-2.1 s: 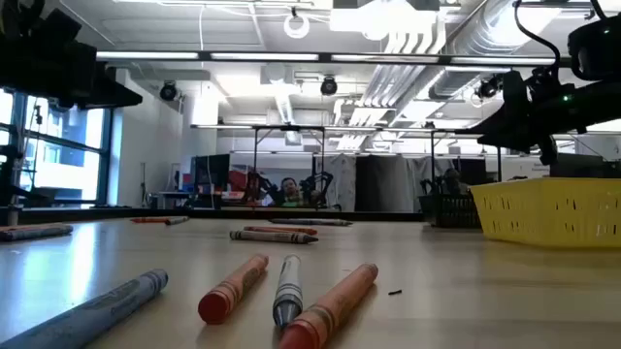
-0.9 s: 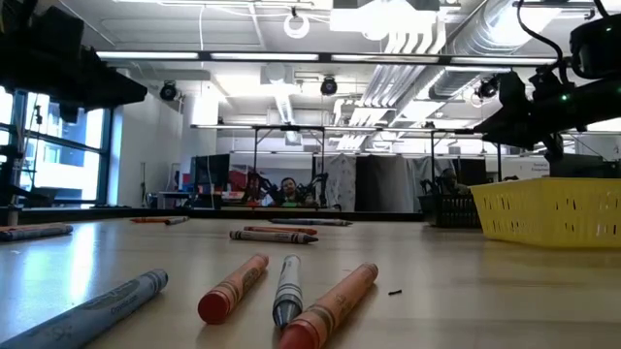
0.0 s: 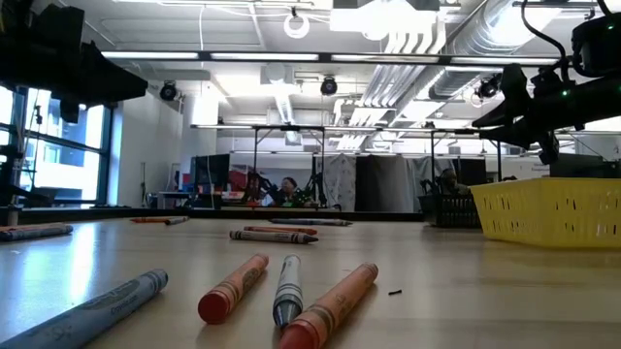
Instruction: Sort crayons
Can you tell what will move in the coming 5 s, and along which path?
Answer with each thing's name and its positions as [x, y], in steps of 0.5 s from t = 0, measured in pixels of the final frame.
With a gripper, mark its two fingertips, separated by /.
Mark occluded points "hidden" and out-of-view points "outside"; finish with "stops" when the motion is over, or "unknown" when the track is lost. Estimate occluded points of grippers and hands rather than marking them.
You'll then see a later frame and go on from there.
robot's left gripper: [146, 91]/[148, 86] [148, 91]/[150, 86] [156, 55]/[157, 50] [158, 60]/[159, 56] [158, 61]/[159, 57] [152, 35]/[153, 30] [146, 24]/[148, 21] [144, 28]/[147, 26] stops
robot's right gripper: [474, 127]/[479, 136] [473, 127]/[479, 136] [464, 96]/[464, 108] [470, 65]/[466, 78] [436, 68]/[438, 78] [379, 104]/[384, 111] [353, 140]/[359, 145] [340, 176]/[346, 177] [346, 181]/[351, 179] [324, 177]/[329, 176] [318, 197]/[324, 196]

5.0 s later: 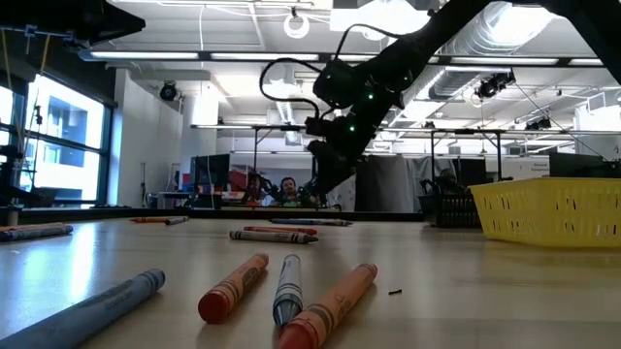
blue crayon: [294, 221] [294, 221] [294, 221] [294, 221] [294, 221] [291, 221] [272, 222] [226, 224] [189, 225] [172, 224] [173, 224]
pale-wrapped crayon: [323, 222] [323, 222] [323, 222] [323, 222] [323, 222] [320, 222] [297, 224] [239, 226] [202, 225] [186, 224] [188, 224]
robot's right gripper: [318, 197]/[324, 196] [339, 208]/[344, 206] [346, 210]/[350, 207] [338, 209]/[343, 207] [335, 225]/[340, 224] [334, 228]/[338, 227] [334, 228]/[334, 228] [332, 216]/[332, 216] [326, 213]/[327, 213] stops

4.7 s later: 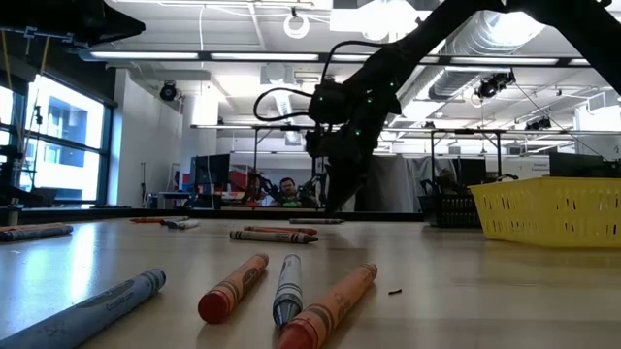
robot's right gripper: [328, 213]/[328, 214] [325, 213]/[325, 214] [324, 197]/[323, 194] [333, 218]/[331, 215] [339, 210]/[338, 207] [343, 212]/[342, 209] [343, 219]/[342, 217] [341, 225]/[339, 221] [341, 224]/[339, 220] [339, 223]/[337, 219] [336, 221]/[333, 216]

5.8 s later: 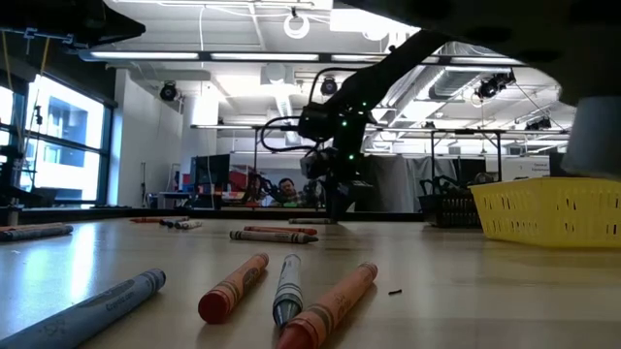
gray-wrapped black crayon: [315, 221] [315, 221] [314, 221] [311, 210] [339, 185] [374, 163] [418, 161] [440, 179] [440, 186] stops
robot's left gripper: [144, 33]/[147, 31] [144, 33]/[147, 31] [143, 33]/[147, 30] [144, 33]/[147, 31] [145, 41]/[148, 39] [148, 63]/[151, 60] [150, 63]/[152, 58] [149, 41]/[151, 36] [147, 33]/[150, 30] stops
robot's right gripper: [334, 221]/[329, 217] [332, 222]/[328, 219] [331, 231]/[330, 230] [325, 205]/[325, 205] [370, 178]/[370, 178] [387, 154]/[387, 154] [437, 158]/[437, 158] [456, 194]/[456, 194] stops

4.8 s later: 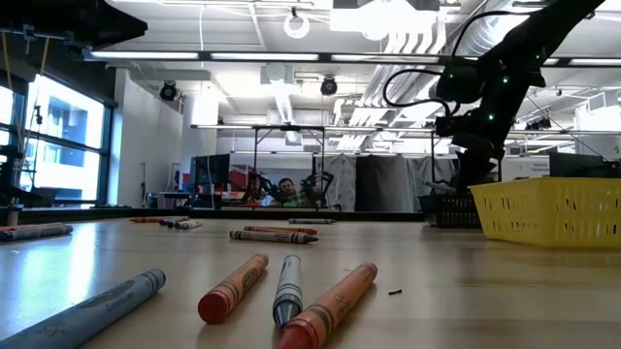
gray-wrapped black crayon: [442, 188] [444, 188] [449, 212] hidden hidden hidden hidden hidden hidden hidden hidden
robot's right gripper: [460, 196]/[461, 196] [462, 195]/[463, 195] [463, 195]/[467, 193] [397, 130]/[402, 132] [341, 166]/[344, 165] [331, 203]/[329, 201] [323, 208]/[321, 207] [321, 208]/[318, 206] [322, 216]/[317, 214] [328, 224]/[324, 223] [333, 226]/[331, 226]

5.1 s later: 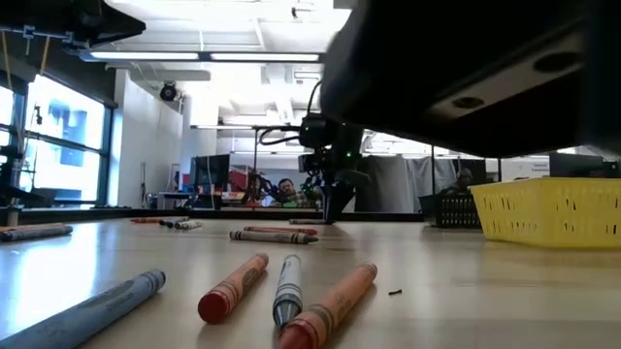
gray-wrapped black crayon: [312, 221] [314, 220] [350, 187] [374, 145] [403, 156] [435, 182] hidden hidden hidden hidden hidden
robot's left gripper: [144, 31]/[147, 28] [144, 31]/[147, 28] [145, 33]/[147, 31] [147, 44]/[150, 41] [148, 68]/[151, 64] [152, 58]/[154, 53] [152, 52]/[155, 48] stops
robot's right gripper: [333, 226]/[332, 226] [334, 222]/[334, 222] [368, 185]/[368, 185] [400, 139]/[400, 139] [433, 148]/[433, 148] [455, 189]/[455, 189] [466, 206]/[466, 206] [468, 196]/[470, 195] [417, 154]/[420, 160] [347, 155]/[348, 161] [301, 200]/[303, 202]

